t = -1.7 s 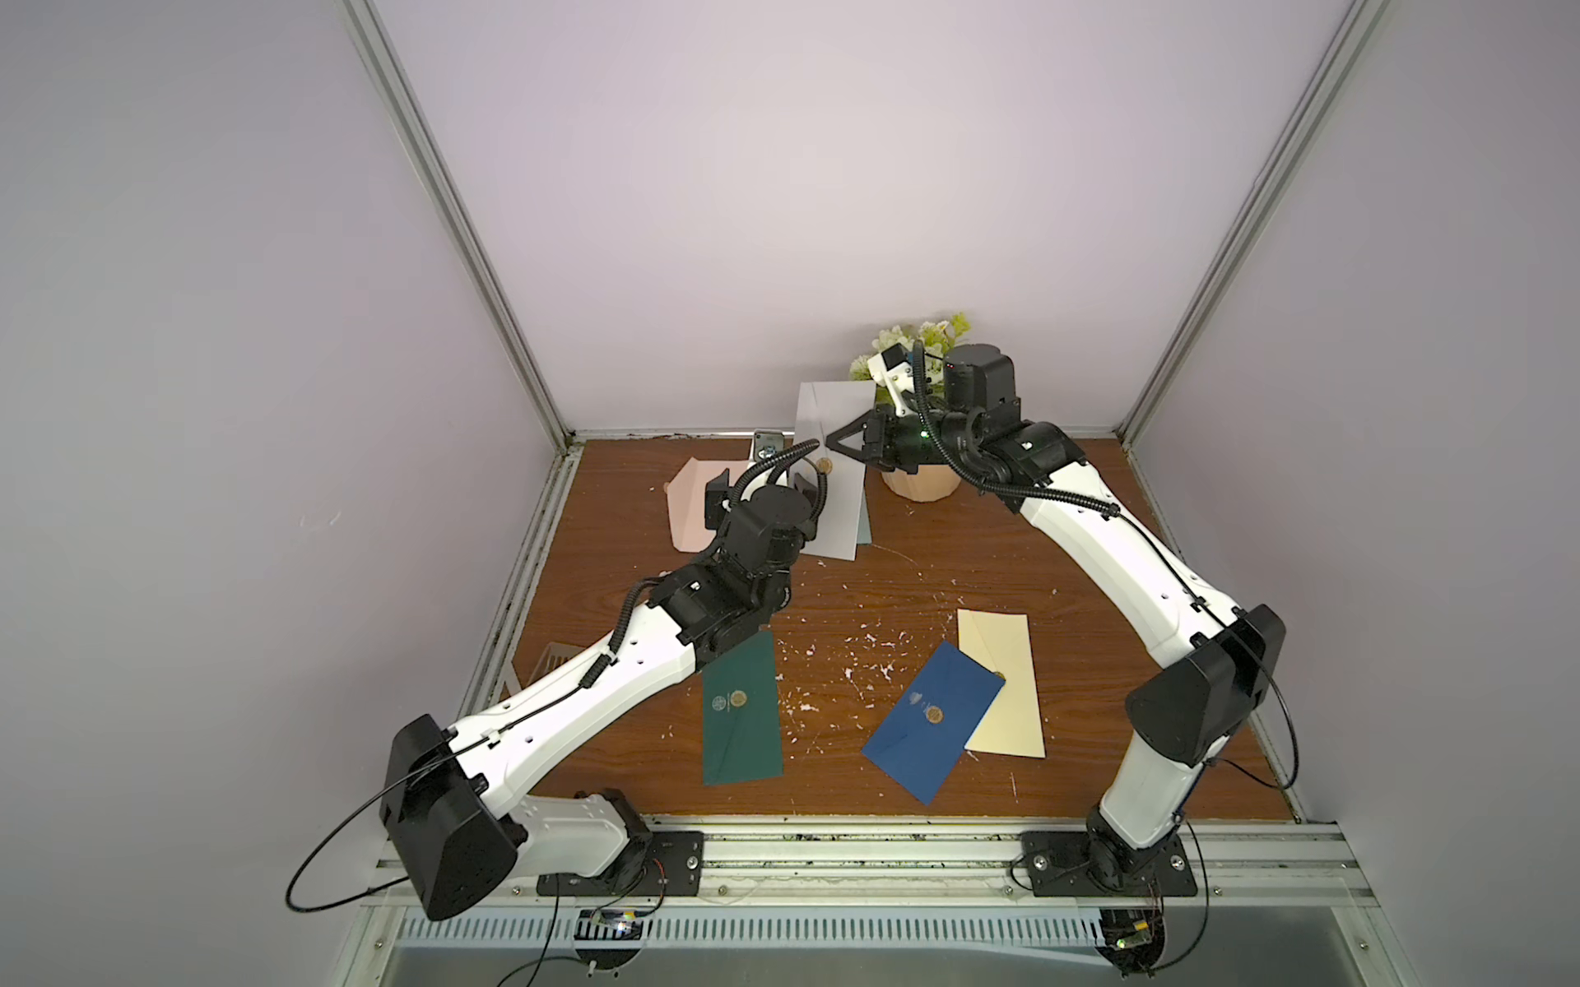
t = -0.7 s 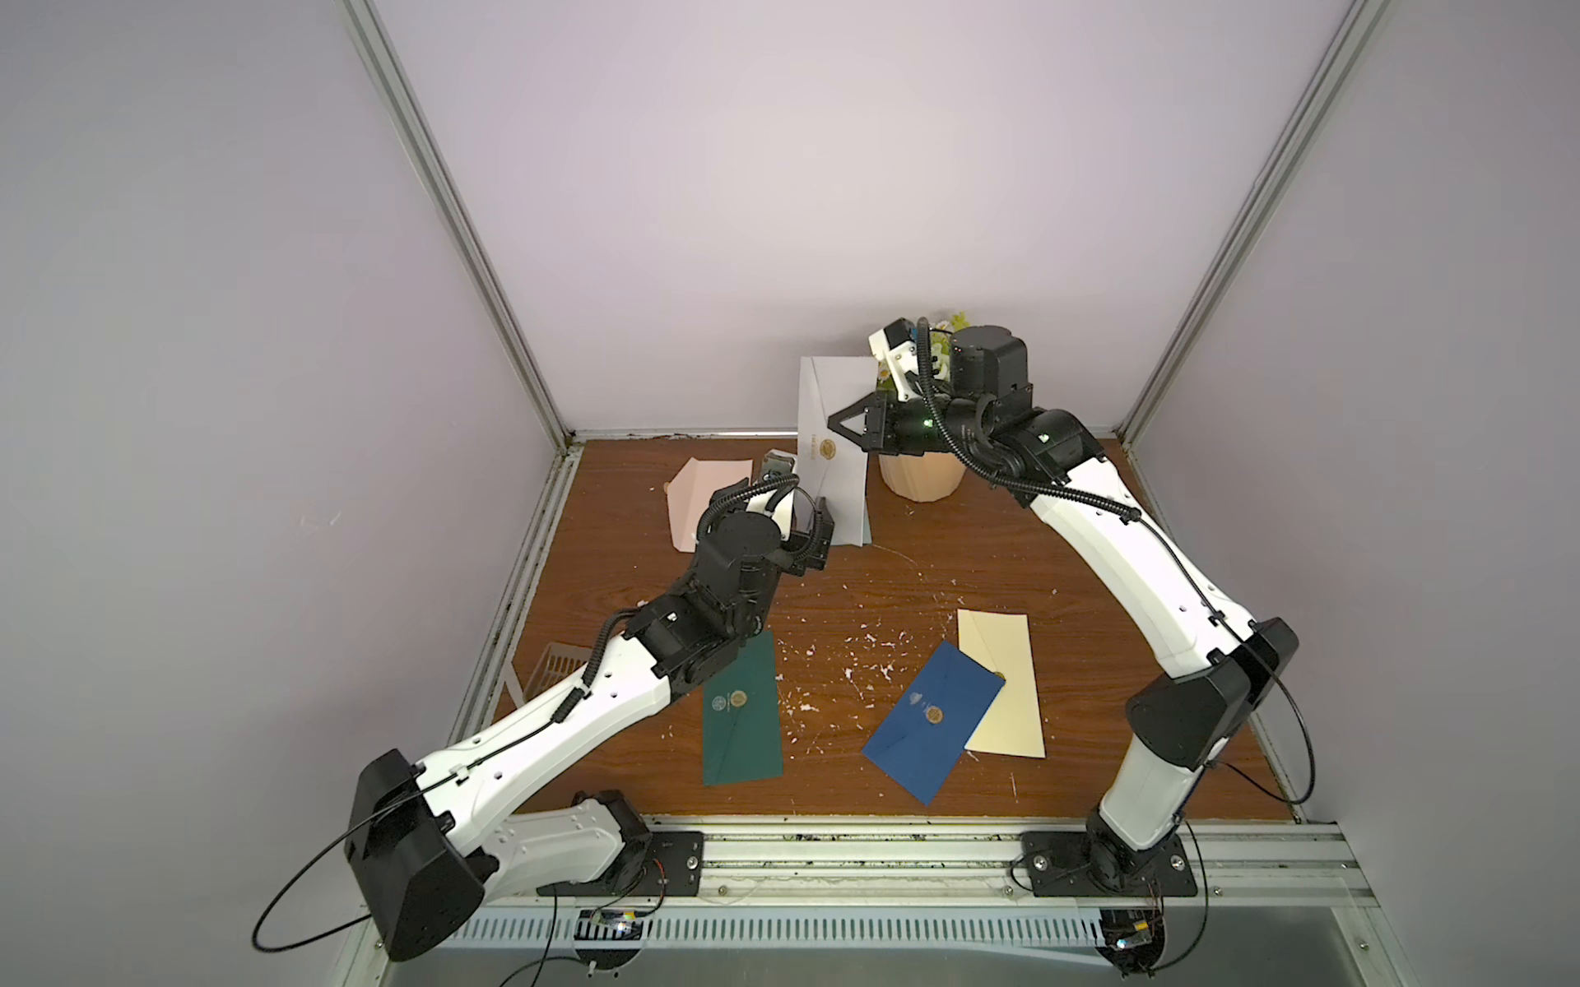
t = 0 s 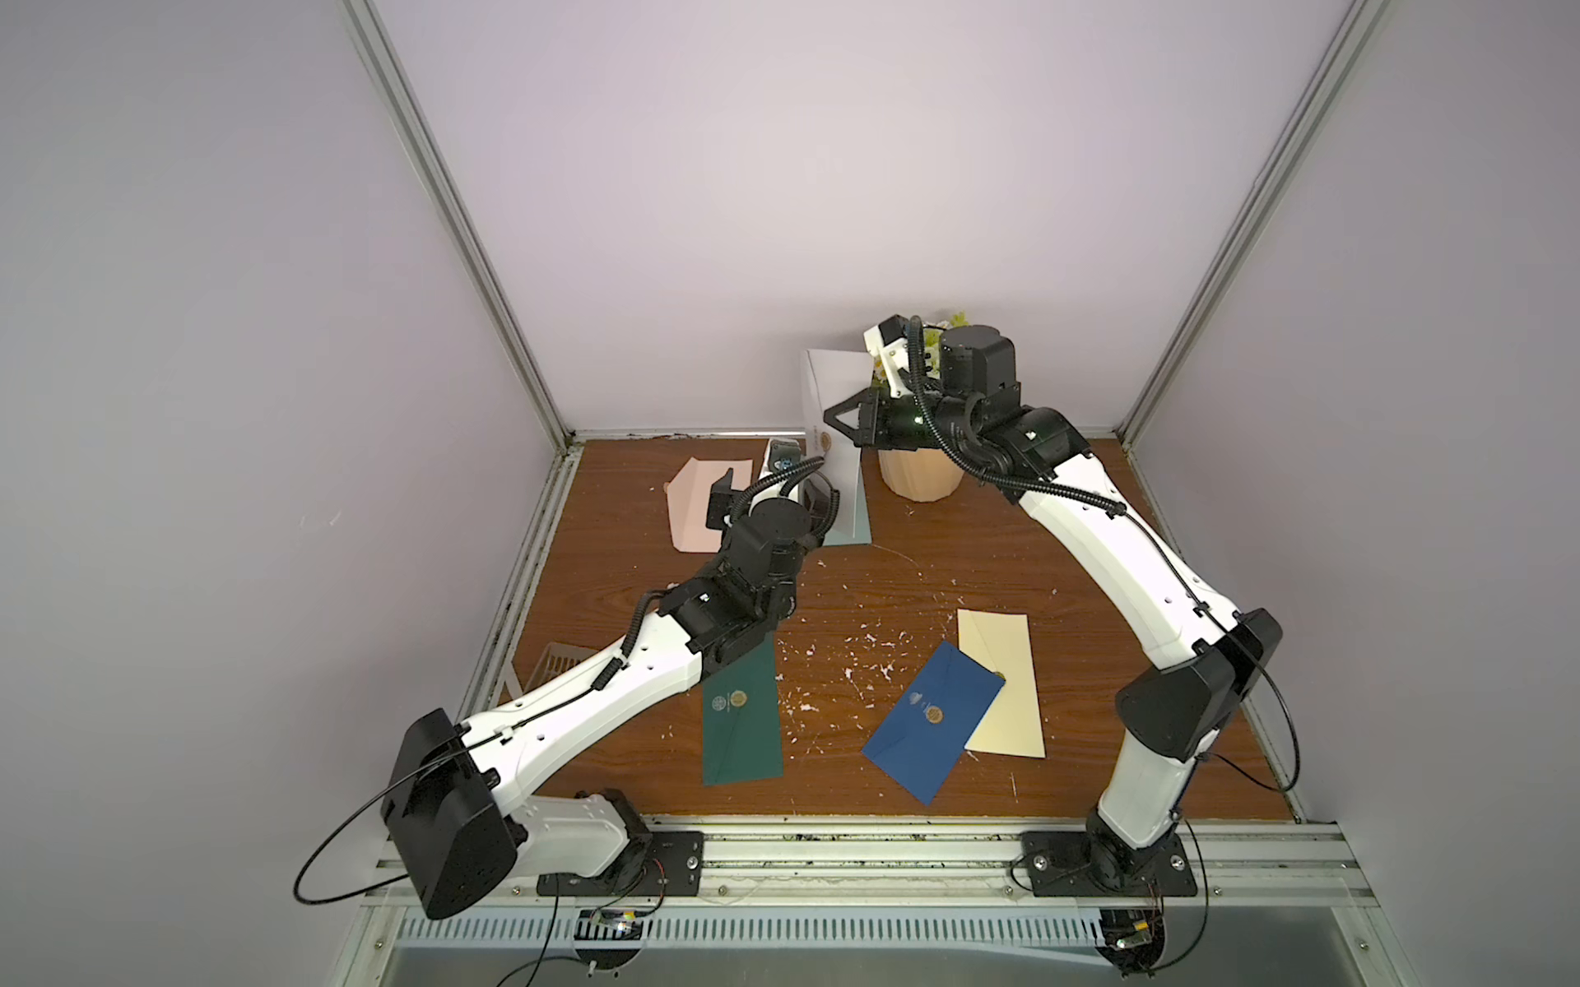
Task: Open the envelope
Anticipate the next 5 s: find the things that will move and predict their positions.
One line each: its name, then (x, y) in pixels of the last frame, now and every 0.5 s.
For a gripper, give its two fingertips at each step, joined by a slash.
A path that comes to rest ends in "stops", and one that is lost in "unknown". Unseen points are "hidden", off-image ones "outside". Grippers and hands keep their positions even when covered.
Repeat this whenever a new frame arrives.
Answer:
pale lavender envelope: (832, 442) (822, 449) (816, 461) (813, 455) (812, 450) (809, 449) (798, 452) (782, 466) (775, 465) (779, 451) (782, 453)
robot's left gripper: (734, 475)/(805, 483) (720, 474)/(792, 479) (716, 464)/(787, 466) (731, 469)/(805, 483) (740, 477)/(811, 493) (718, 481)/(790, 488) (704, 479)/(776, 480) (667, 479)/(740, 469) (654, 493)/(721, 477) (688, 477)/(753, 472) (652, 479)/(720, 469)
robot's right gripper: (825, 414)/(826, 414) (819, 415)/(820, 415) (809, 436)/(810, 436) (807, 421)/(808, 421) (807, 421)/(808, 421) (804, 418)/(805, 418) (802, 422)/(803, 422) (791, 434)/(792, 434) (771, 438)/(771, 438) (781, 423)/(780, 424) (796, 424)/(795, 424)

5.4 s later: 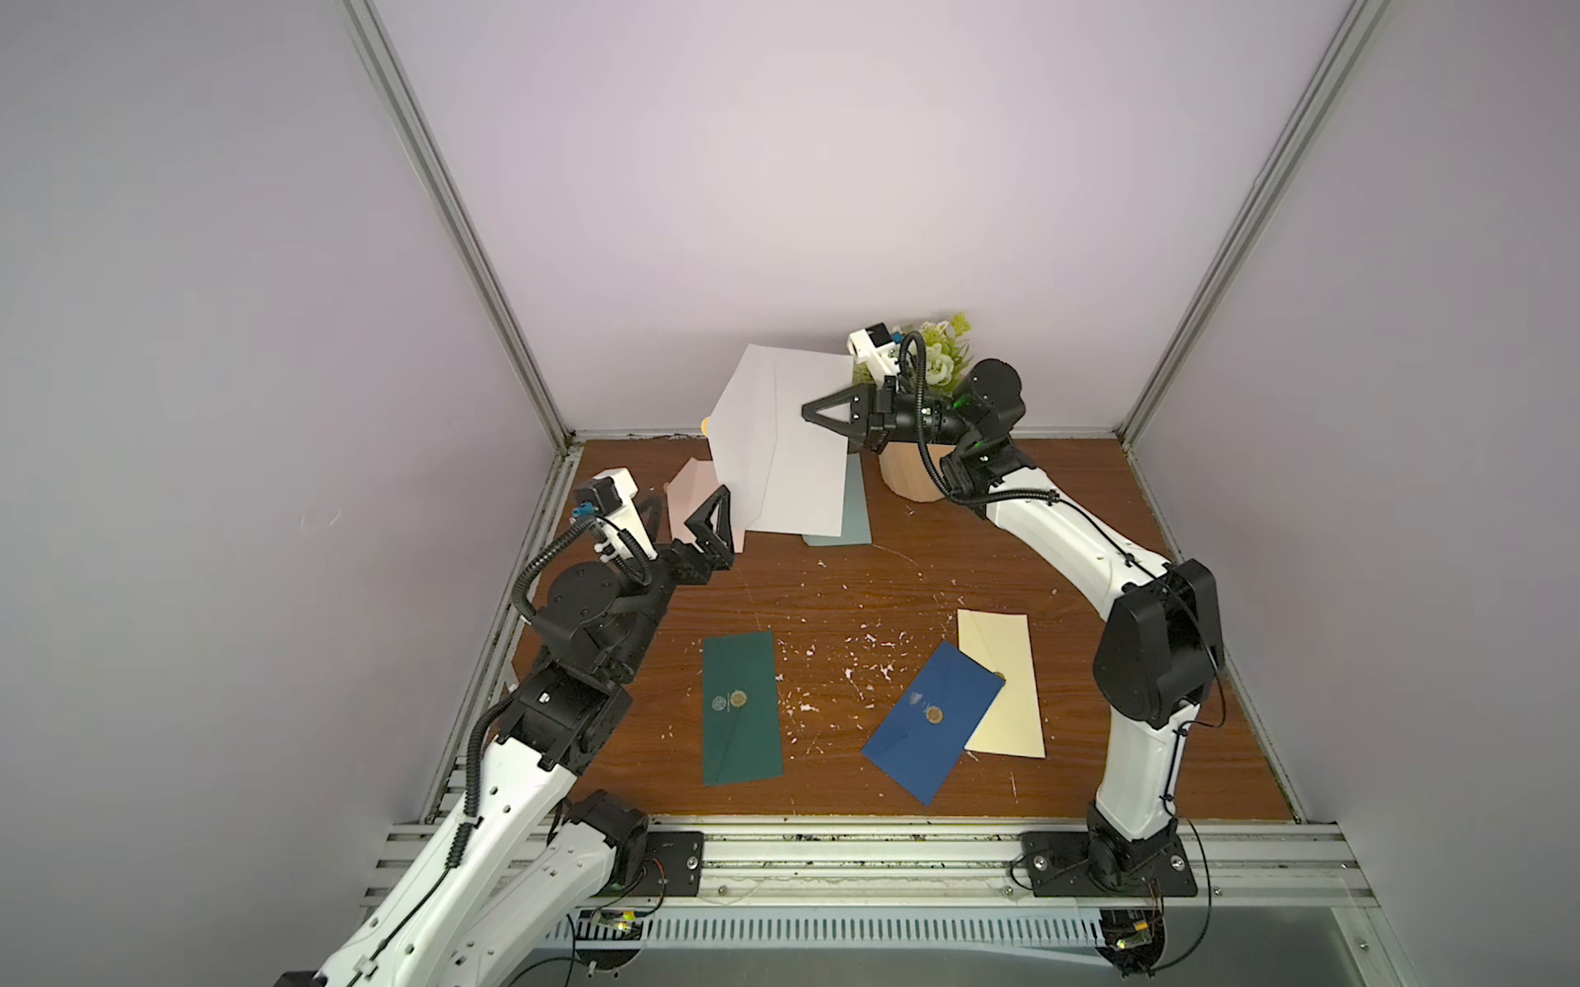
pale lavender envelope: (780, 439) (780, 437) (780, 439) (779, 435) (770, 429) (731, 452) (668, 506) (638, 546) (641, 547) (641, 572) (639, 585)
robot's left gripper: (666, 498)/(727, 493) (694, 494)/(737, 489) (734, 466)/(751, 466) (753, 462)/(753, 462) (757, 450)/(757, 450) (751, 452)/(751, 452) (669, 527)/(669, 527) (628, 554)/(628, 554) (637, 543)/(637, 543) (631, 579)/(631, 579) (620, 603)/(620, 603)
robot's right gripper: (806, 411)/(806, 412) (803, 409)/(803, 409) (804, 412)/(803, 412) (805, 411)/(805, 411) (793, 412)/(794, 426) (781, 430)/(792, 440) (829, 435)/(850, 443) (843, 451)/(865, 459) (858, 445)/(879, 452) stops

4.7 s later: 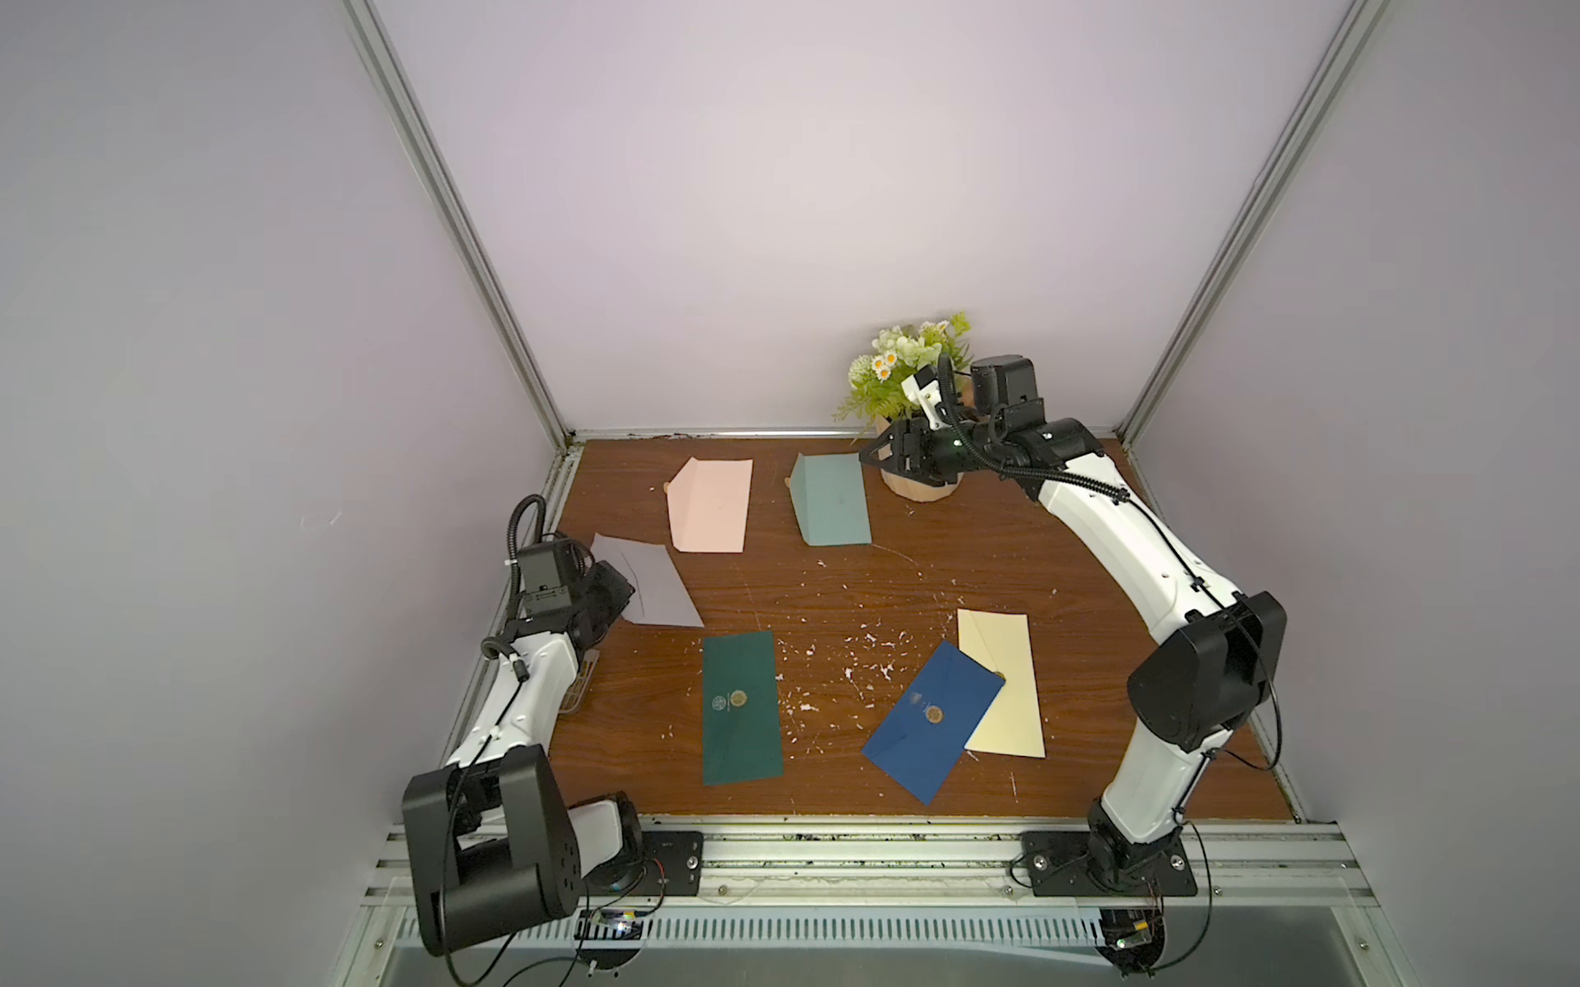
robot's left gripper: (625, 590)/(625, 590) (616, 611)/(616, 611) (615, 607)/(616, 607) (603, 608)/(613, 597) (561, 529)/(581, 512) (677, 645)/(692, 628) (721, 704)/(729, 697) (723, 698)/(731, 690) stops
robot's right gripper: (863, 450)/(884, 458) (869, 449)/(890, 457) (869, 449)/(890, 457) (869, 450)/(890, 457) (863, 455)/(881, 461) (805, 586)/(826, 587) (786, 617)/(808, 617) (771, 620)/(793, 620) (764, 623)/(783, 622) (767, 635)/(786, 635) (803, 638)/(827, 639)

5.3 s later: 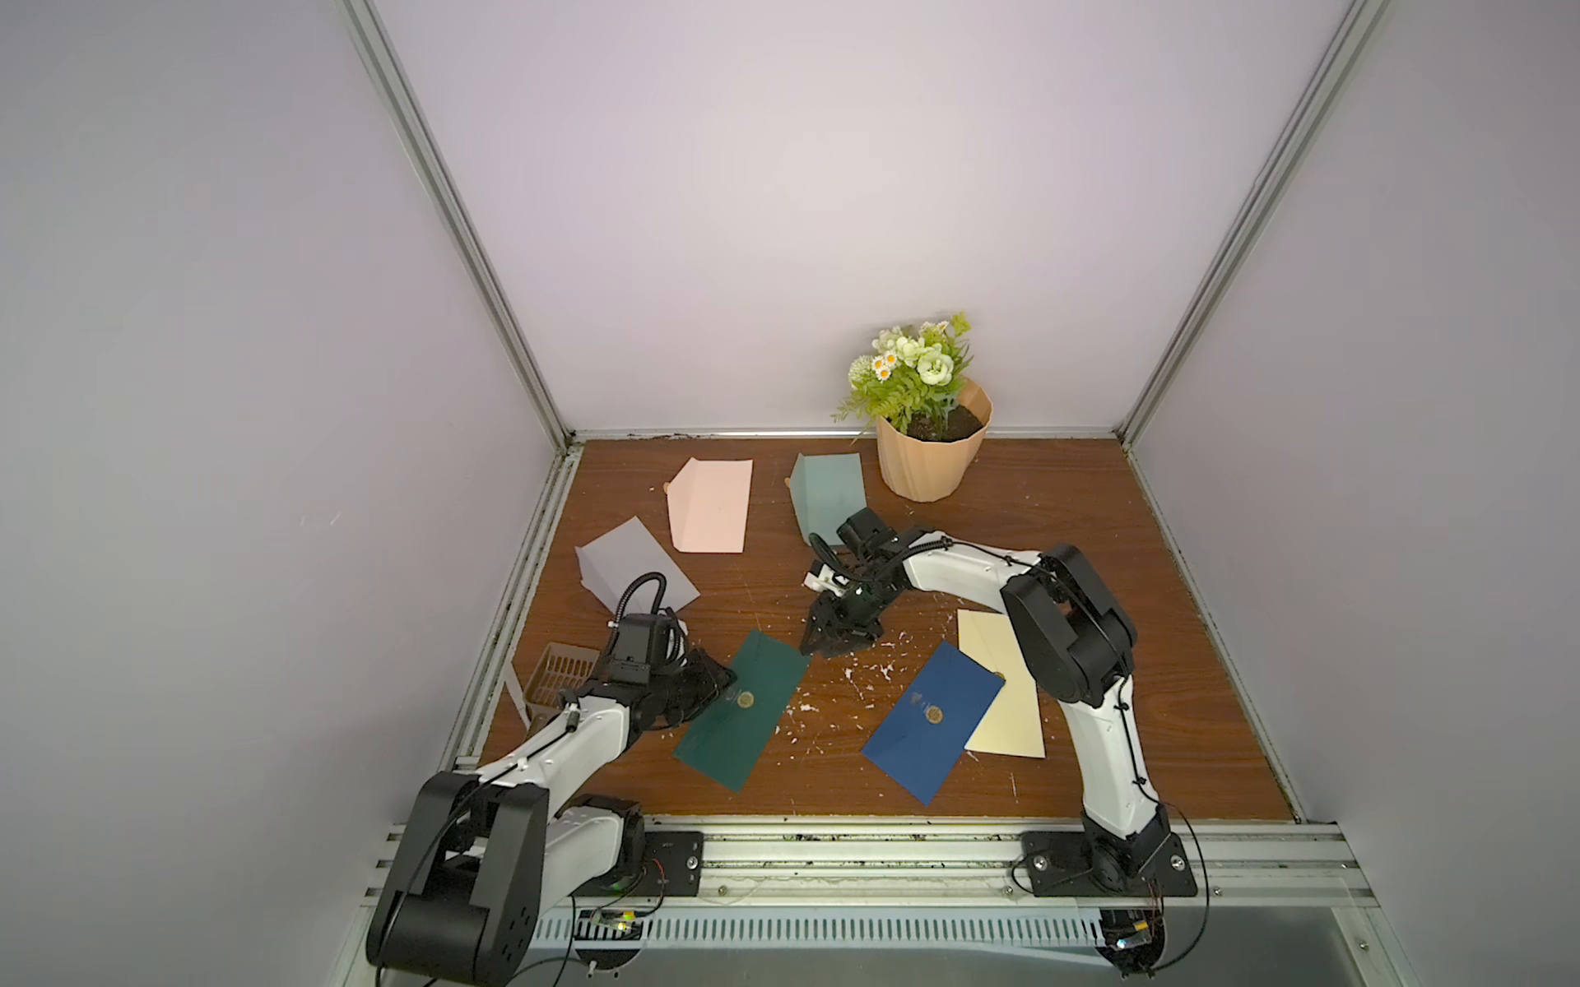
dark green envelope: (743, 708) (748, 702) (755, 691) (755, 691) (757, 689) (760, 684) (758, 660) (768, 626) (780, 592) (783, 591) (777, 551)
robot's left gripper: (730, 690)/(738, 683) (734, 688)/(741, 681) (735, 687)/(743, 680) (735, 686)/(743, 679) (736, 686)/(744, 679) (740, 682)/(748, 675) (732, 671)/(746, 661) (727, 587)/(743, 581) (756, 549)/(758, 549) (771, 557)/(771, 557) (758, 519)/(758, 519)
robot's right gripper: (800, 650)/(820, 653) (784, 654)/(802, 661) (770, 617)/(787, 623) (779, 603)/(798, 608) (777, 616)/(793, 622) (767, 632)/(779, 639) (762, 633)/(763, 634) (805, 527)/(806, 527) (794, 540)/(794, 540) (790, 546)/(790, 547) (784, 507)/(783, 510)

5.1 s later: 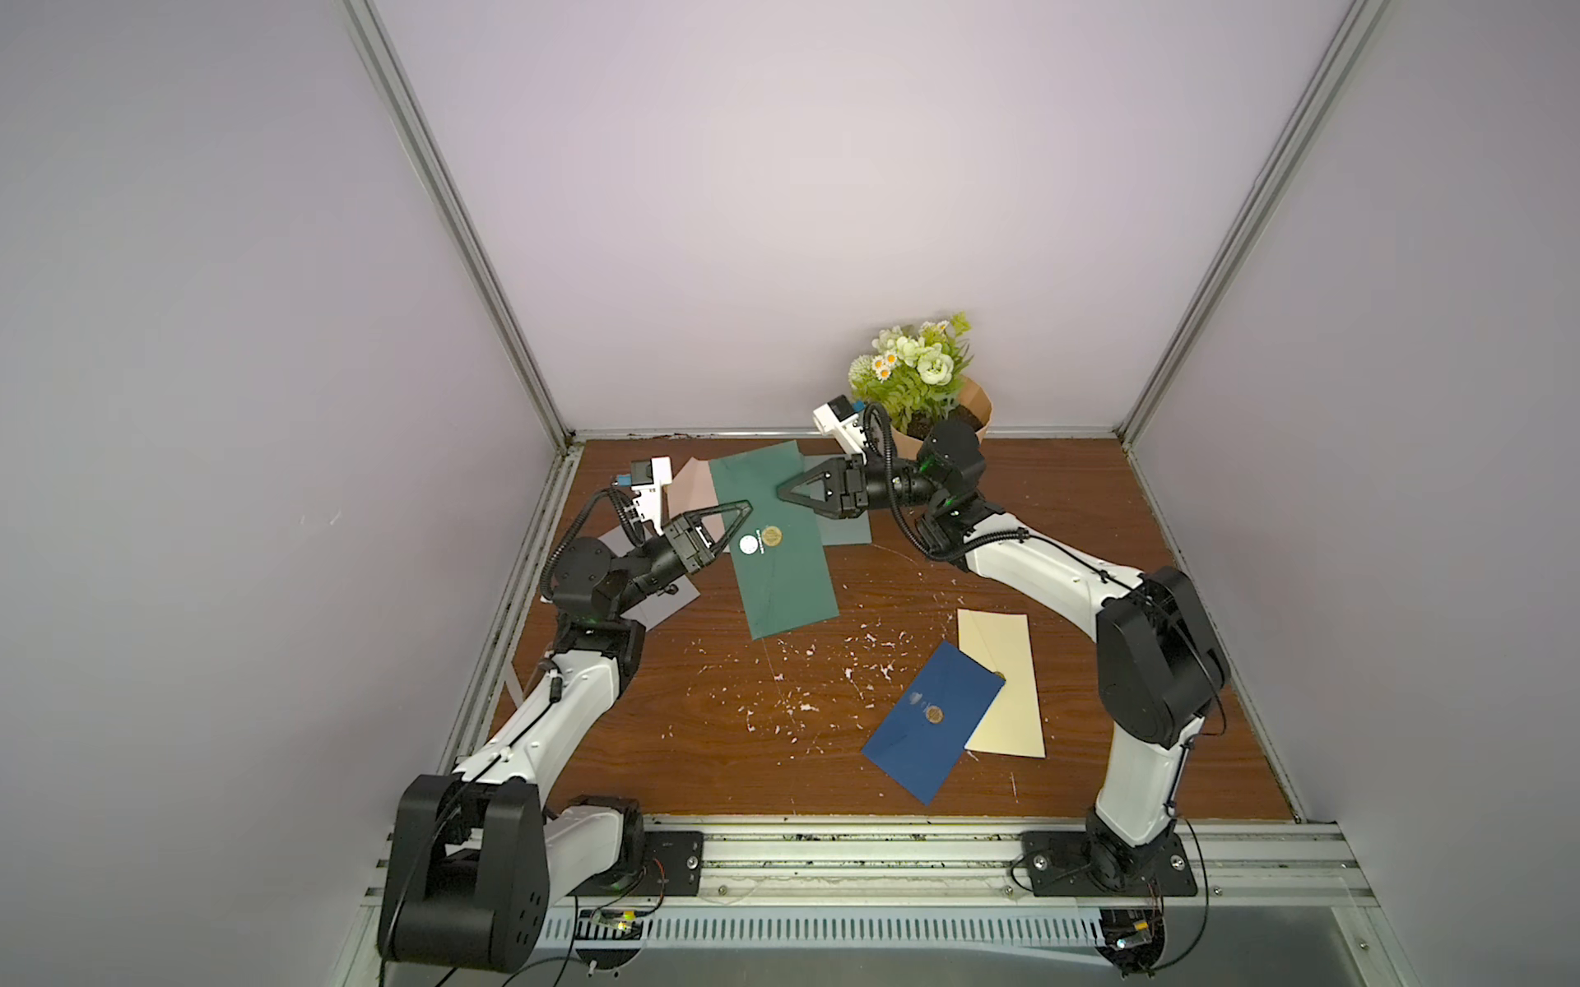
dark green envelope: (775, 540) (775, 532) (774, 530) (771, 533) (772, 539) (776, 545) (778, 530) (782, 509) stops
robot's left gripper: (753, 510)/(753, 510) (754, 494)/(754, 494) (755, 496)/(755, 496) (753, 498)/(753, 498) (751, 503)/(751, 503) (743, 503)/(749, 501) (687, 509)/(708, 506) (723, 520)/(761, 524) (728, 518)/(771, 523) (745, 512)/(788, 519) (752, 511)/(794, 518)
robot's right gripper: (782, 494)/(780, 496) (778, 482)/(776, 487) (777, 490)/(774, 495) (783, 490)/(781, 492) (782, 491)/(780, 493) (781, 495)/(781, 495) (782, 486)/(782, 487) (785, 451)/(786, 452) stops

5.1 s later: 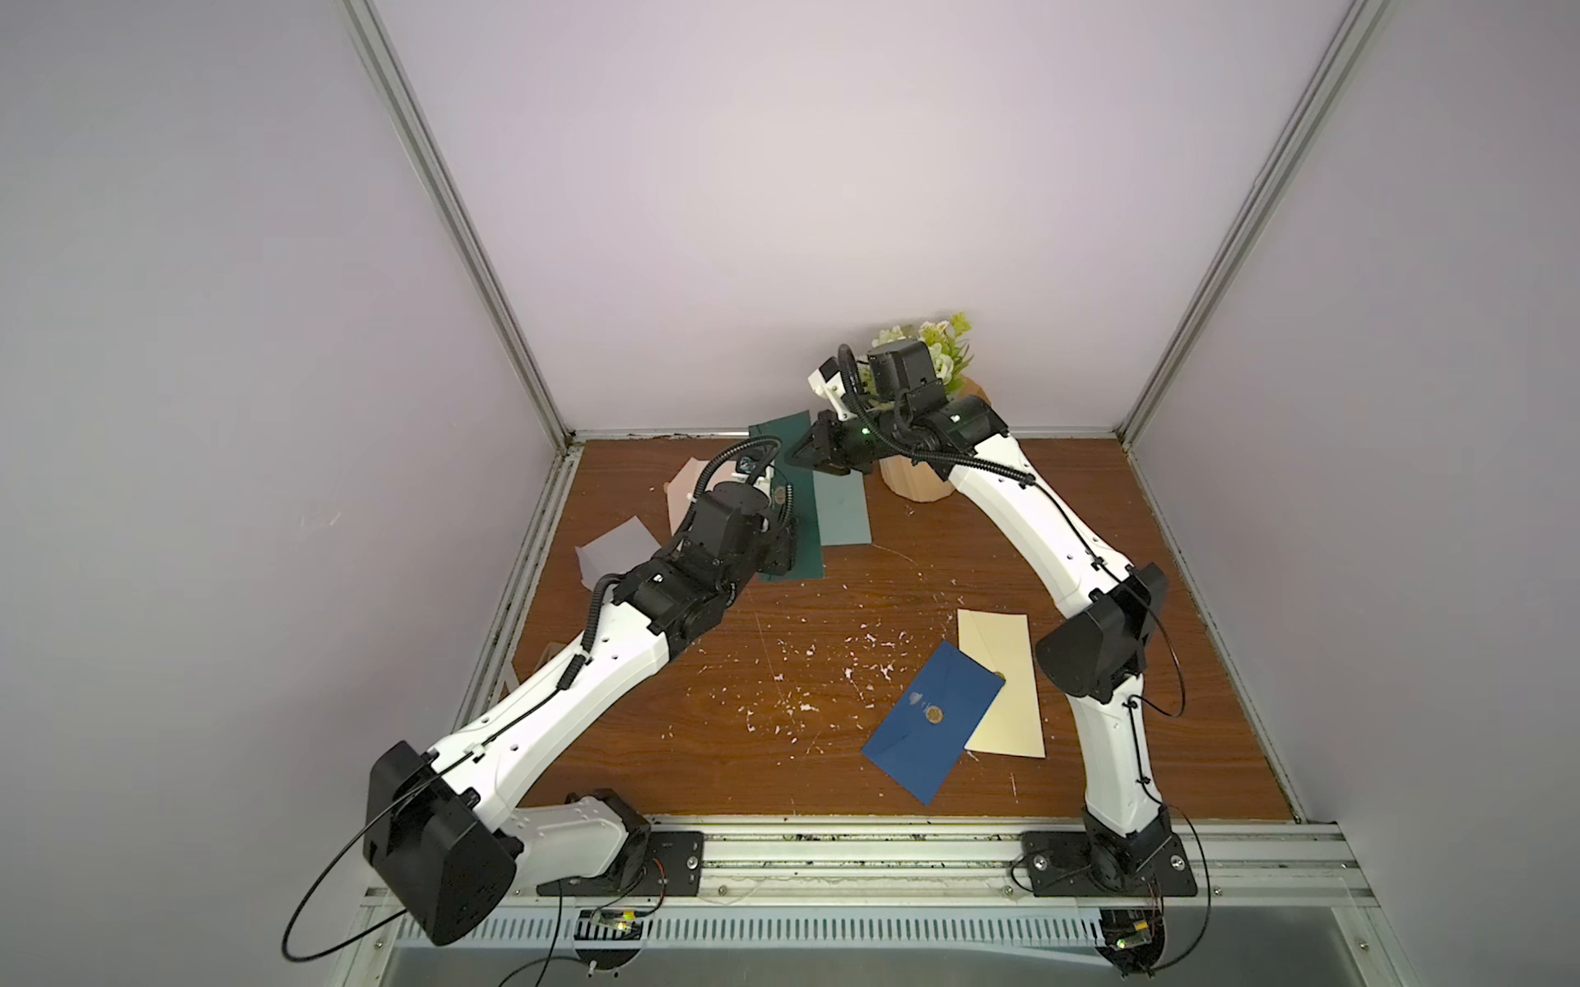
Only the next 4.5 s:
robot's left gripper: (754, 513)/(797, 521) (730, 520)/(773, 523) (722, 521)/(766, 521) (727, 524)/(770, 524) (716, 524)/(758, 521) (706, 528)/(750, 523) (716, 533)/(753, 530) (721, 528)/(760, 529) (723, 523)/(740, 522) (641, 550)/(682, 535)

